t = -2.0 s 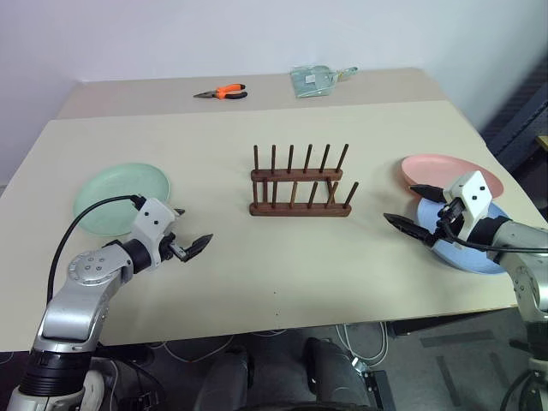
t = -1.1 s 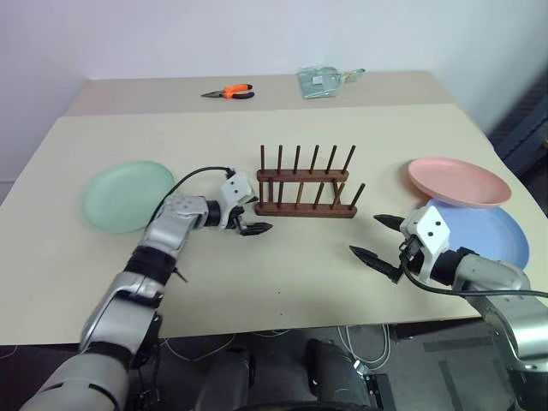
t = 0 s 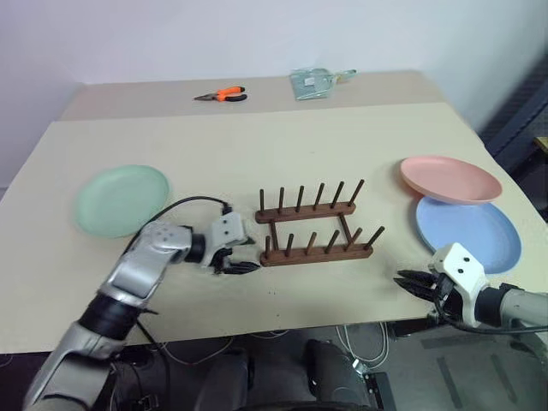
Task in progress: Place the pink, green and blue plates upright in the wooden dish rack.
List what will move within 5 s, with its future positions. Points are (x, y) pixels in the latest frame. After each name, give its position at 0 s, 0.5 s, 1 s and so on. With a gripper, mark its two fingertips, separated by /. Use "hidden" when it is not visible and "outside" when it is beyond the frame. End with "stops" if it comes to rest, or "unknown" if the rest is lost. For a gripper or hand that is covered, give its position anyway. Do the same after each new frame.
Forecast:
wooden dish rack: (314, 229) (322, 221) (317, 187) stops
pink plate: (456, 180) (456, 180) (456, 180) (456, 180) (463, 157) (437, 133) (401, 145) (372, 155) stops
green plate: (126, 199) (126, 199) (126, 199) (126, 199) (126, 199) (126, 199) (126, 199) (126, 199) (164, 156) (203, 114) (264, 99)
left gripper: (261, 266)/(255, 242) (294, 265)/(290, 258) (284, 227)/(280, 221) (282, 241)/(277, 235) (294, 242)/(289, 236) (283, 227)/(271, 216) (275, 211)/(254, 194) (235, 167)/(202, 155) (202, 140)/(182, 134) (169, 114)/(162, 113) (213, 96)/(208, 96)
right gripper: (393, 278)/(396, 271) (355, 254)/(360, 249) (357, 223)/(365, 212) (470, 196)/(474, 186) (474, 185)/(476, 178) (456, 130)/(474, 120) (435, 104)/(469, 86) (415, 69)/(467, 35) (353, 129)/(386, 87) (290, 189)/(306, 139) (283, 158)/(283, 143)

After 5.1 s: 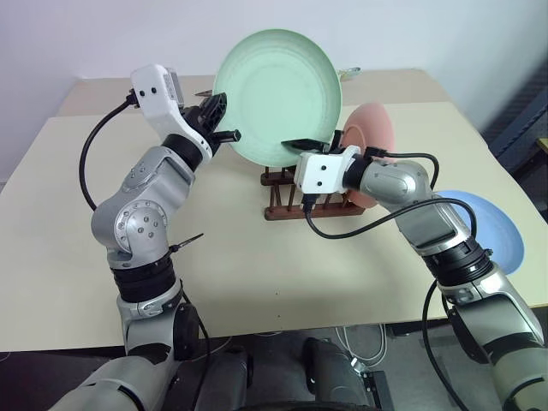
green plate: (277, 98) (303, 78) (326, 114) (328, 151) (330, 153) stops
blue plate: (473, 235) (473, 235) (473, 235) (473, 235) (470, 219) (454, 139) (439, 60) (338, 45) (286, 123) (289, 156) (288, 159)
left gripper: (225, 93)/(220, 93) (137, 54)/(99, 63) (270, 246)/(253, 222) (281, 247)/(263, 222) (288, 253)/(272, 225) (287, 252)/(272, 225) (286, 252)/(272, 225) (282, 251)/(266, 224) (271, 250)/(254, 225) (267, 248)/(250, 223) (229, 238)/(210, 217)
right gripper: (284, 147)/(281, 142) (294, 126)/(310, 119) (322, 124)/(331, 122) (346, 123)/(364, 117) (442, 66)/(489, 41) (435, 41)/(469, 25) (429, 15)/(449, 10) (343, 18)/(354, 17) (279, 91)/(288, 89) (298, 97)/(313, 88) (391, 161)/(414, 142)

